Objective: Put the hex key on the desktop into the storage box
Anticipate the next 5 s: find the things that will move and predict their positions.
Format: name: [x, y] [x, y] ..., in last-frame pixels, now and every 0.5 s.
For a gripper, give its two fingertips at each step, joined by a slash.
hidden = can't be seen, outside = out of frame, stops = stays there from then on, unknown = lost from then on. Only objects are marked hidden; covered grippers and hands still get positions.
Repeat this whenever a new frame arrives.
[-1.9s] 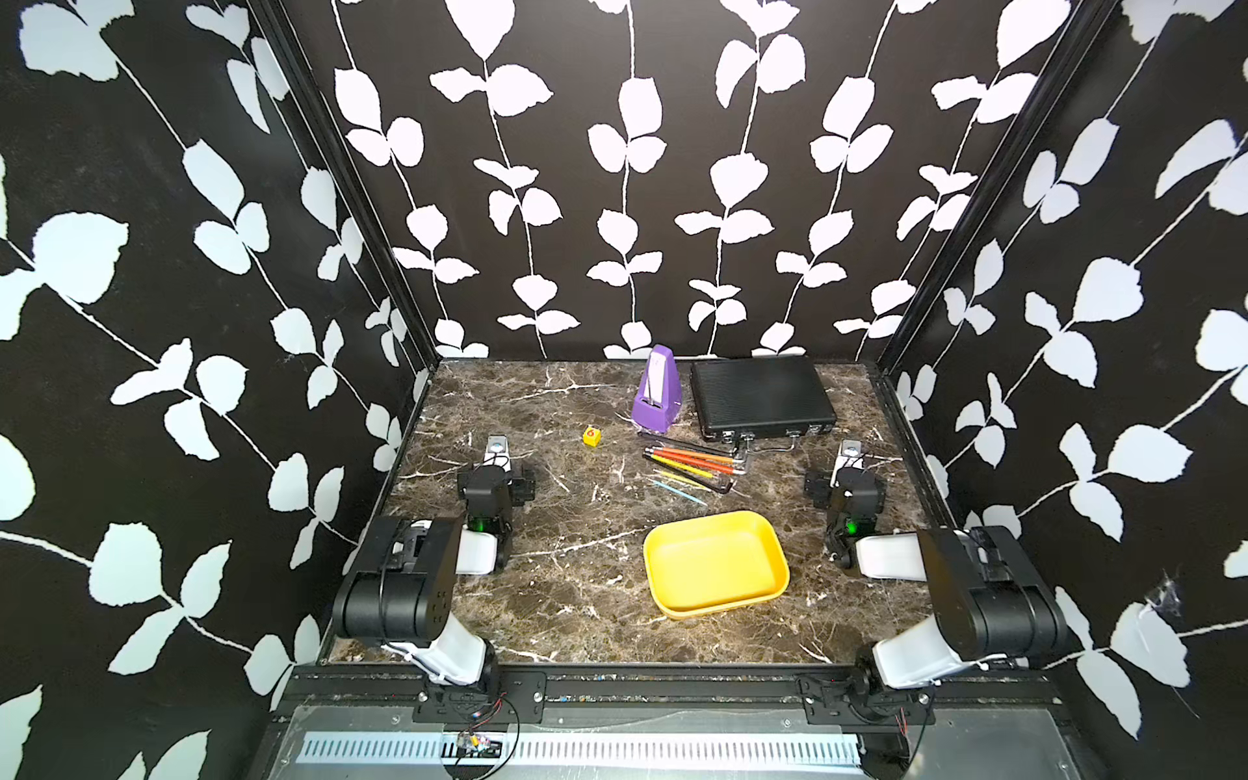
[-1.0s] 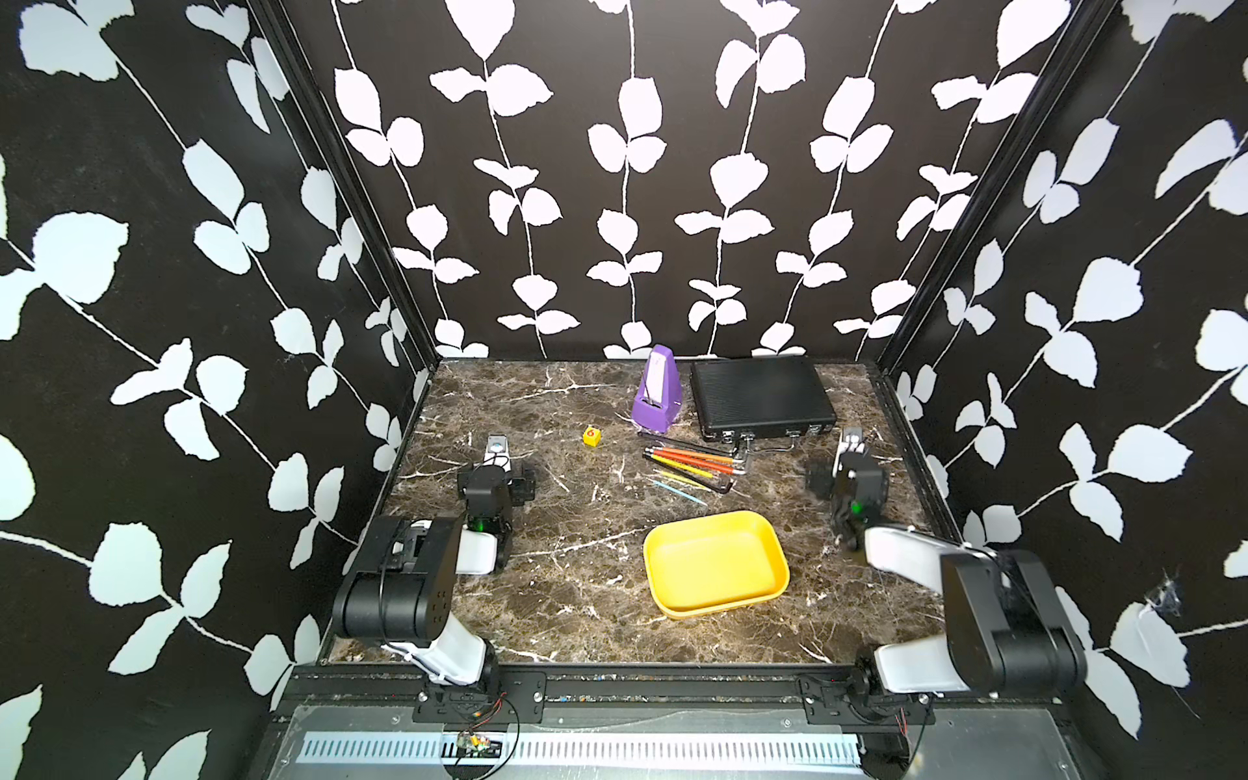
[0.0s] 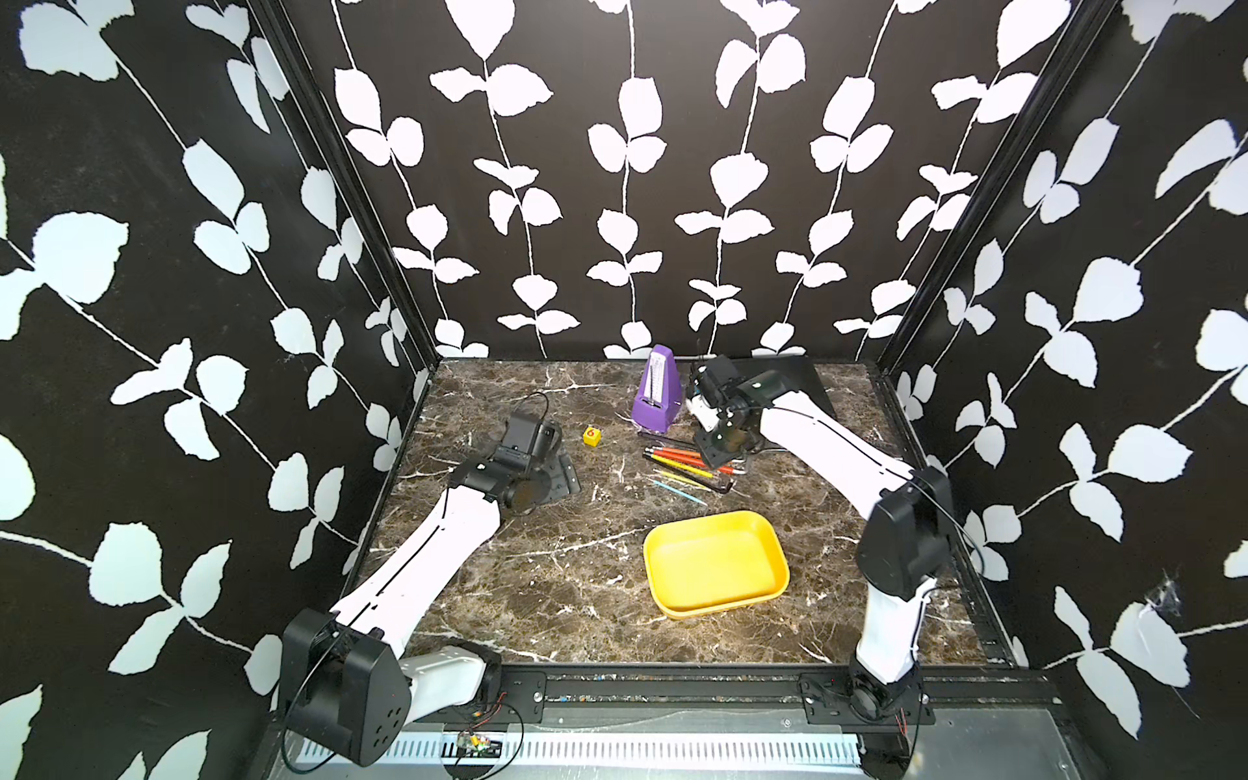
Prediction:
small blue hex key: [681, 493] [681, 493] [681, 493] [681, 493] [681, 493] hidden hidden hidden hidden hidden [704, 544]
right gripper: [712, 456]/[721, 447] [690, 486]/[698, 474] [686, 491]/[694, 479] [683, 495]/[690, 484] [679, 497]/[687, 485] [680, 494]/[685, 487] [678, 488]/[682, 483] [697, 502]/[701, 496] [715, 546]/[715, 540] [712, 545]/[712, 539] [712, 537]/[713, 527]

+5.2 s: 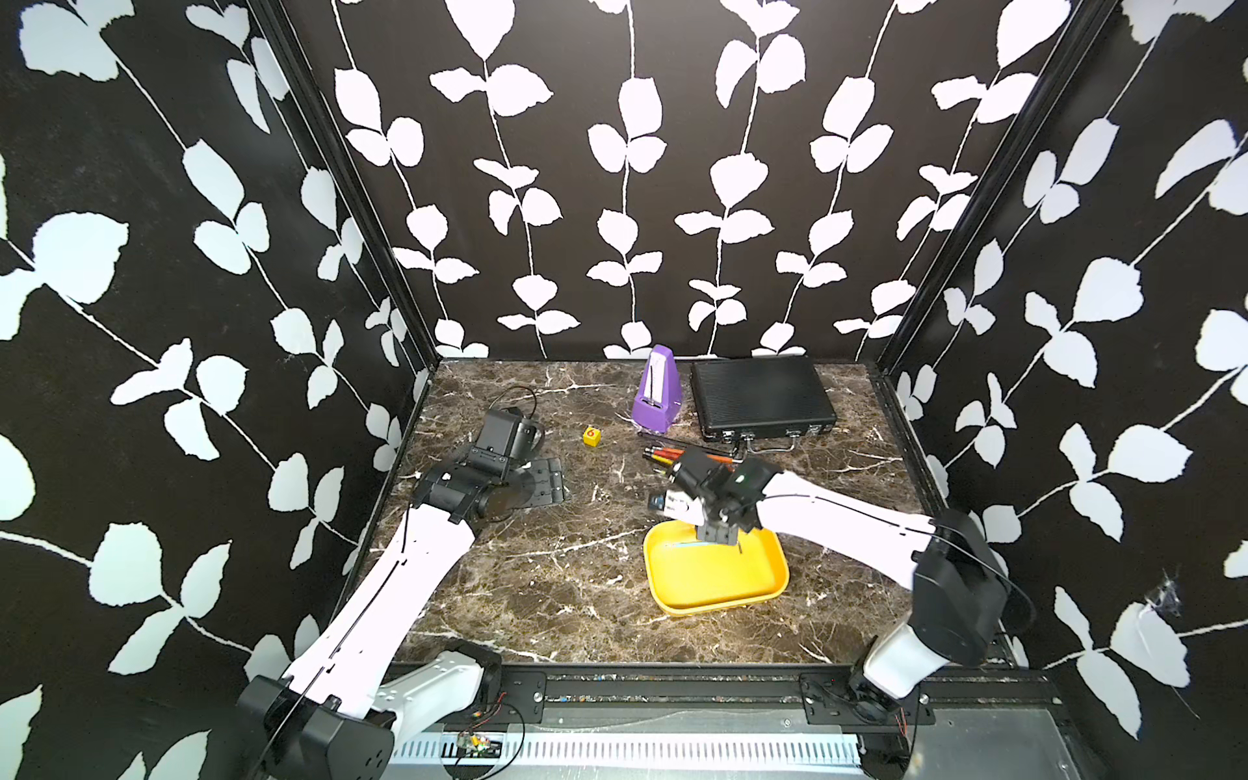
right gripper: [712, 534]/[714, 523] [700, 482]/[706, 470] [692, 482]/[698, 470] [684, 482]/[690, 470] [679, 478]/[684, 466] [676, 477]/[682, 466] [672, 476]/[678, 465] [672, 478]/[678, 469] [681, 480]/[684, 474] [685, 481]/[689, 475] [691, 486]/[697, 476]

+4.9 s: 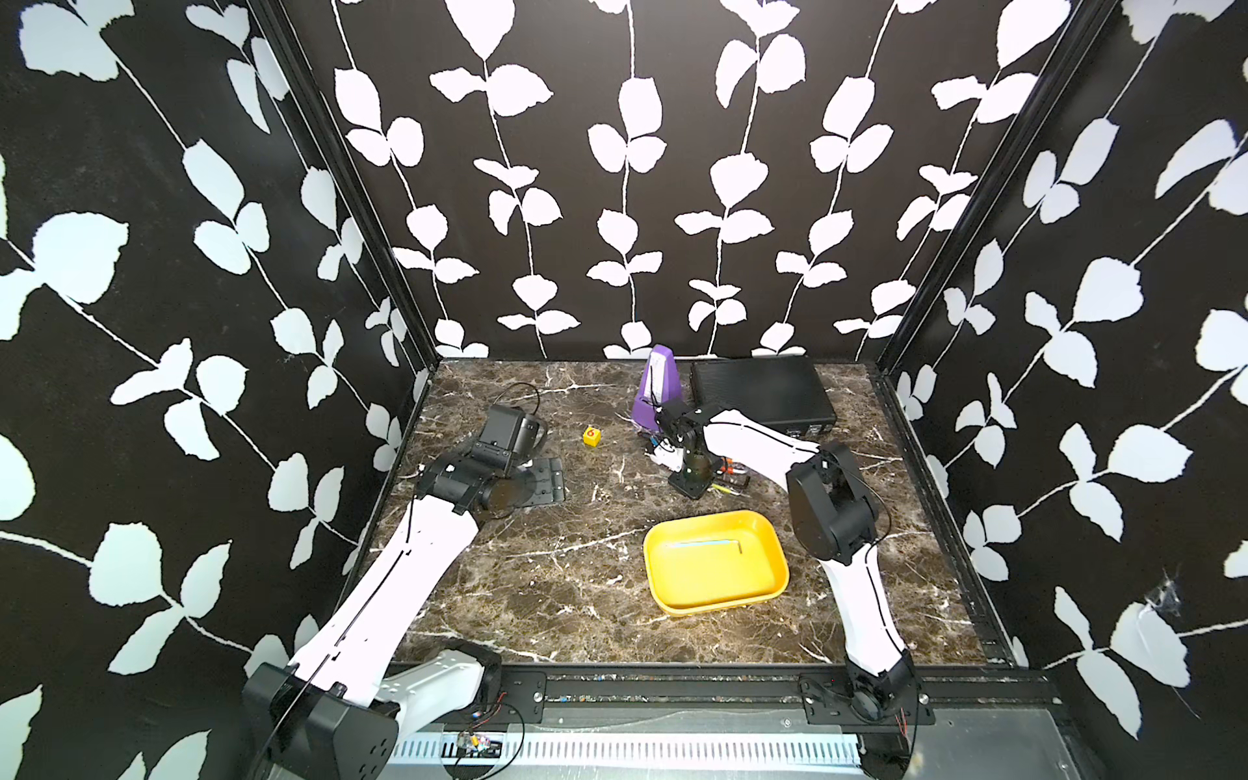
light green hex key: [706, 484] [706, 484] [706, 484] [706, 484] hidden hidden hidden hidden [710, 538] hidden hidden
left gripper: [532, 487]/[546, 482] [532, 487]/[546, 482] [532, 487]/[546, 482] [532, 487]/[546, 482] [532, 487]/[546, 482] [532, 488]/[546, 482] [532, 489]/[546, 484] [525, 509]/[538, 503] stops
right gripper: [688, 486]/[694, 476] [702, 487]/[708, 476] [704, 487]/[710, 476] [704, 489]/[710, 478] [704, 489]/[710, 479] [700, 488]/[704, 482] [694, 486]/[698, 480] [708, 491]/[712, 486] [723, 542]/[723, 536] [717, 542]/[717, 536] [713, 543]/[713, 533]

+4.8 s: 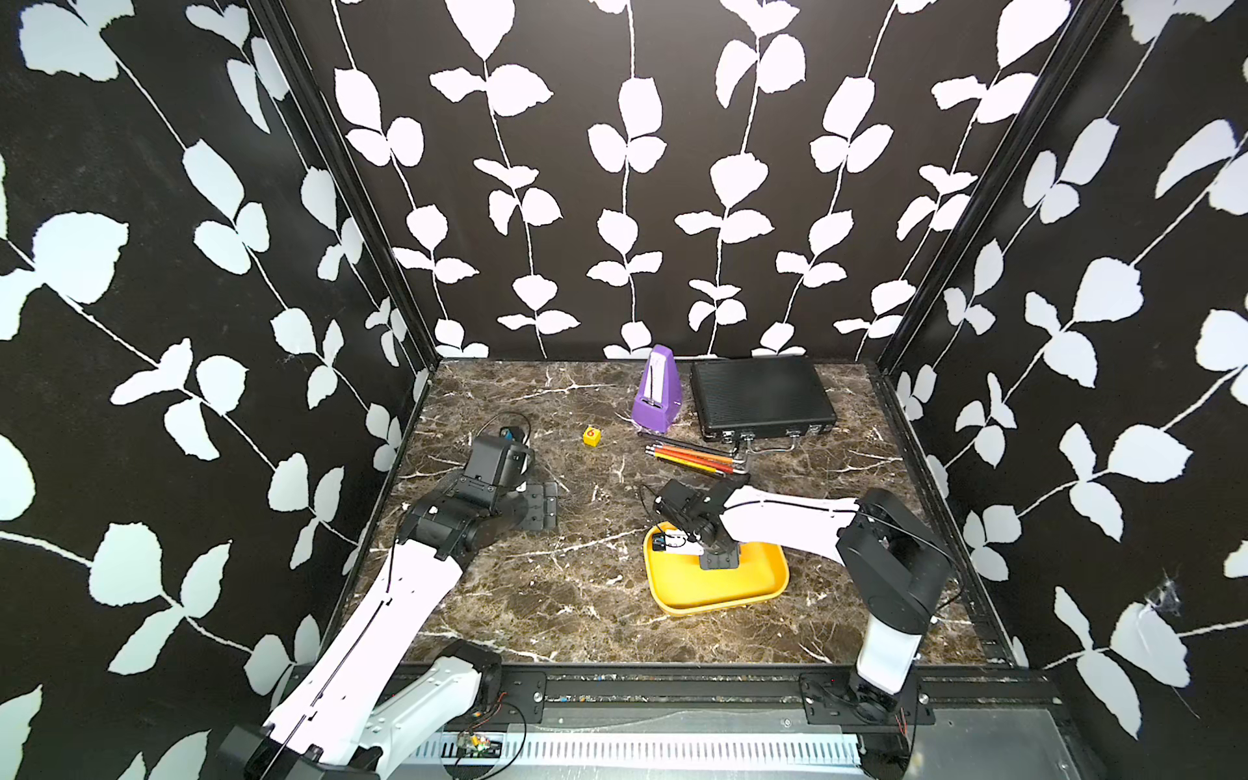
large black hex key: [704, 470] [704, 470] [704, 470] [704, 470] [704, 470] [704, 470] [704, 470] [704, 472] [701, 472] [701, 470] [717, 530]
right gripper: [714, 544]/[714, 534] [712, 542]/[712, 530] [710, 484]/[715, 472] [710, 473]/[716, 462] [709, 476]/[714, 464] [708, 478]/[714, 466] [706, 479]/[712, 468] [706, 478]/[710, 470] [704, 479]/[708, 471] [706, 478]/[710, 470] [726, 536]/[728, 528]

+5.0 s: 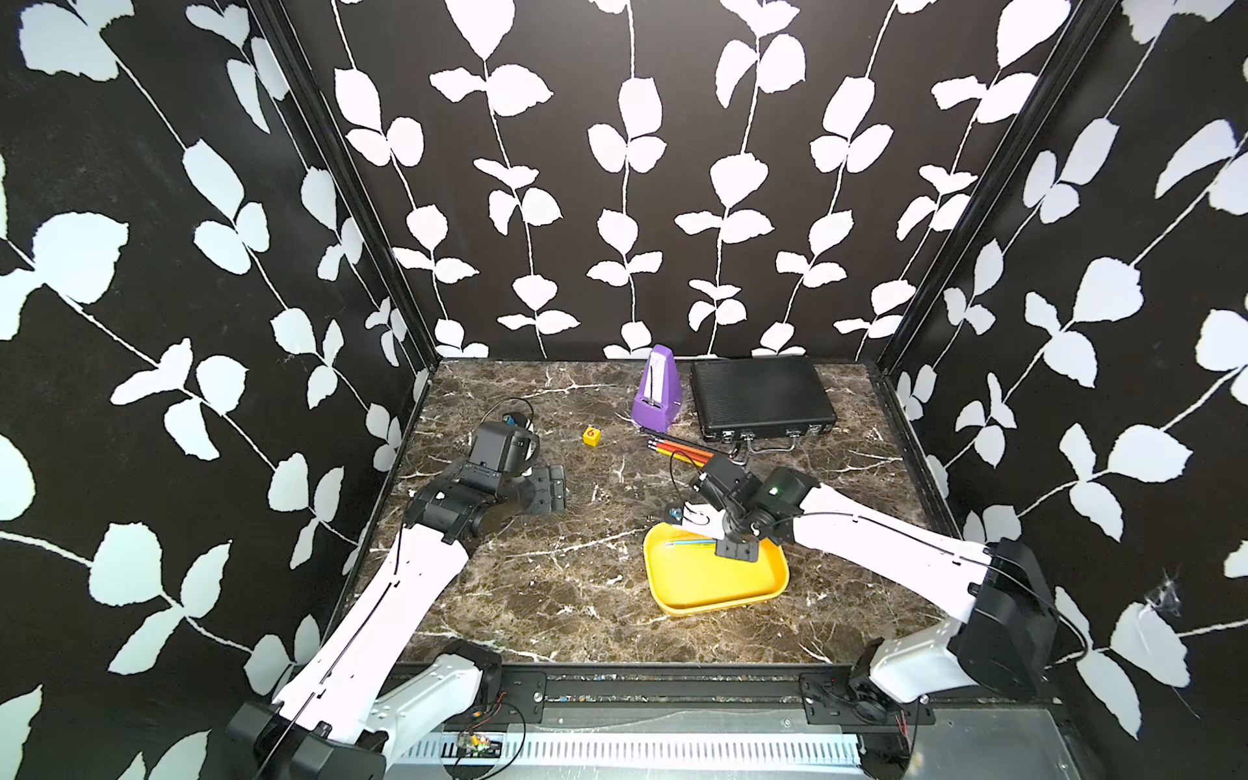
right gripper: [727, 540]/[729, 532] [722, 555]/[723, 547] [720, 558]/[720, 548] [720, 551]/[720, 540] [712, 507]/[715, 495] [703, 468]/[709, 456] [696, 468]/[702, 456] [693, 468]/[699, 457] [692, 468]/[697, 461] stops

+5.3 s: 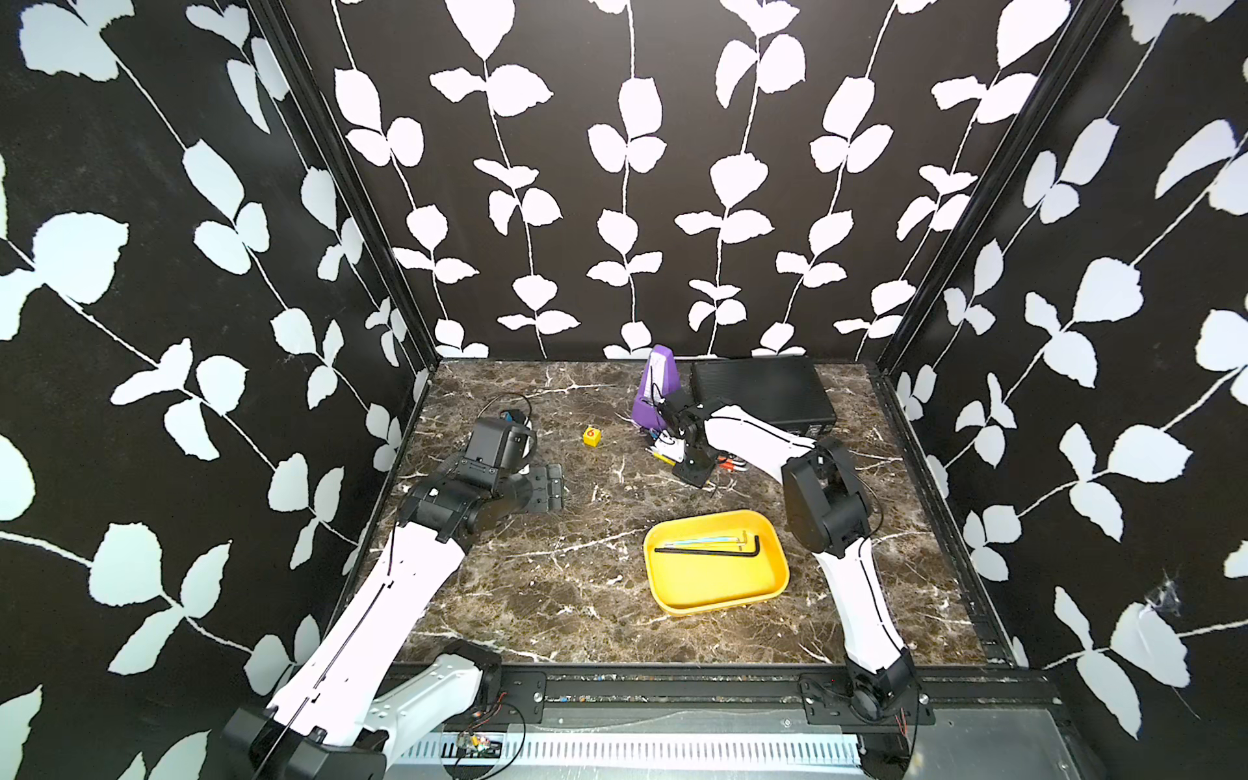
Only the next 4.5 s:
yellow hex key: [683, 468] [674, 464] [672, 462] [698, 495] [720, 544] [721, 555] stops
right gripper: [690, 476]/[694, 470] [686, 474]/[690, 468] [689, 475]/[693, 469] [714, 507]/[718, 502] [734, 550]/[736, 544] [734, 559]/[736, 553] [726, 561]/[728, 551] [718, 530]/[720, 519] [709, 473]/[715, 462] [704, 462]/[710, 450]

